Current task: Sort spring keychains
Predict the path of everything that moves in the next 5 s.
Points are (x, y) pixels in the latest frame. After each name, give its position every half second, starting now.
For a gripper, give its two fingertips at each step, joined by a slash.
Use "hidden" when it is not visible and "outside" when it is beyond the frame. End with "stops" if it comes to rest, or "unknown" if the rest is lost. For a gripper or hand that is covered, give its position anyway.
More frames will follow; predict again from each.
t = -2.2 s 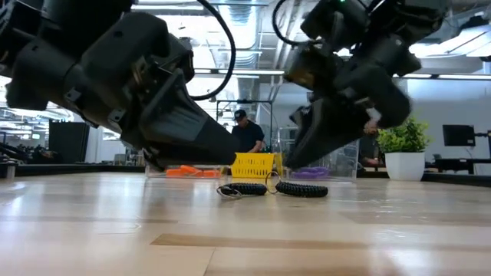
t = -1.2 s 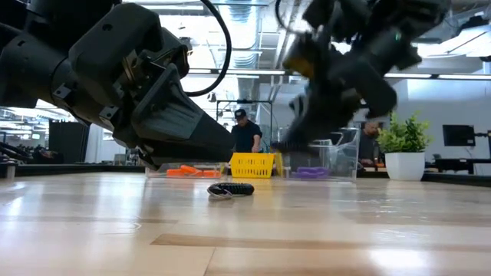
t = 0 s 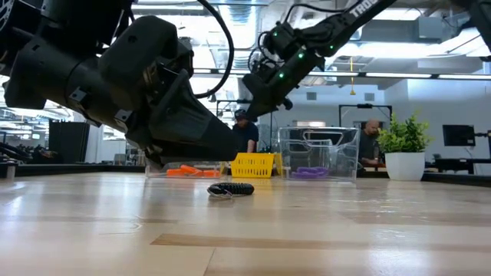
black spring keychain: (231, 189) (231, 189) (231, 189) (232, 189) (233, 189) (233, 189) (233, 189) (233, 189) (232, 189) (235, 189) (241, 189)
robot's left gripper: (236, 153)/(240, 144) (236, 153)/(240, 145) (231, 162)/(234, 155) (210, 193)/(212, 190) (210, 193)/(212, 189) (216, 178)/(218, 174) (221, 128)/(222, 125) (222, 171)/(225, 172) (229, 171)/(234, 171) (232, 173)/(237, 171) (247, 204)/(253, 204)
robot's right gripper: (246, 118)/(247, 118) (252, 121)/(255, 122) (247, 119)/(249, 120) (261, 136)/(257, 137) (268, 153)/(260, 153) (267, 151)/(258, 151) (300, 180)/(290, 180) (314, 173)/(304, 172) (335, 142)/(325, 143) stops

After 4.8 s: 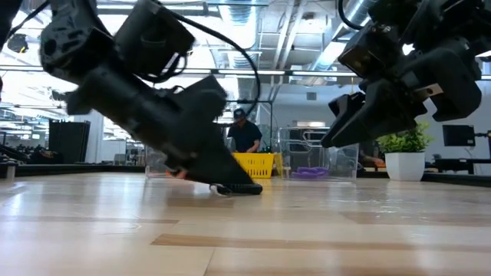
black spring keychain: (238, 189) (245, 189) (233, 124) (209, 88) (196, 81) (198, 83) (199, 84) (203, 89) (202, 90) (200, 94) (203, 90)
robot's left gripper: (239, 196)/(245, 196) (245, 195)/(245, 195) (245, 135)/(245, 135) (218, 68)/(218, 68) (206, 80)/(206, 79) (208, 80)/(208, 79) (210, 81)/(210, 81) (213, 80)/(213, 80) (212, 81)/(212, 81) (214, 79)/(214, 79) (216, 75)/(216, 74)
robot's right gripper: (334, 144)/(324, 145) (332, 140)/(322, 142) (315, 110)/(306, 113) (295, 53)/(288, 61) (285, 32)/(278, 40) (289, 26)/(282, 37) (296, 33)/(287, 45) (249, 49)/(244, 62) (224, 64)/(223, 75) (223, 82)/(224, 92) (224, 85)/(224, 94)

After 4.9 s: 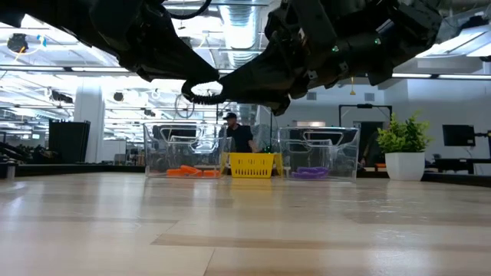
black spring keychain: (203, 91) (206, 87) (208, 91) (217, 94) (237, 103) (251, 130) hidden hidden hidden hidden hidden
robot's left gripper: (215, 76)/(215, 75) (217, 75)/(218, 75) (218, 74)/(218, 74) (216, 66)/(218, 61) (174, 45)/(171, 34) (164, 76)/(163, 69) (165, 77)/(163, 69) (165, 77)/(163, 69) (163, 67)/(160, 58) (128, 28)/(116, 13) (122, 29)/(110, 15)
robot's right gripper: (224, 85)/(224, 94) (217, 71)/(215, 80) (219, 90)/(219, 90) (222, 90)/(222, 90) (248, 92)/(248, 92) (257, 132)/(257, 132) (252, 143)/(253, 143) (250, 135)/(255, 135) (249, 79)/(252, 82) (302, 31)/(303, 36) (368, 25)/(364, 32)

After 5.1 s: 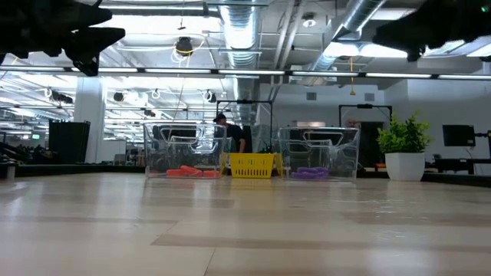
robot's right gripper: (375, 33)/(371, 39) (397, 54)/(390, 60) stops

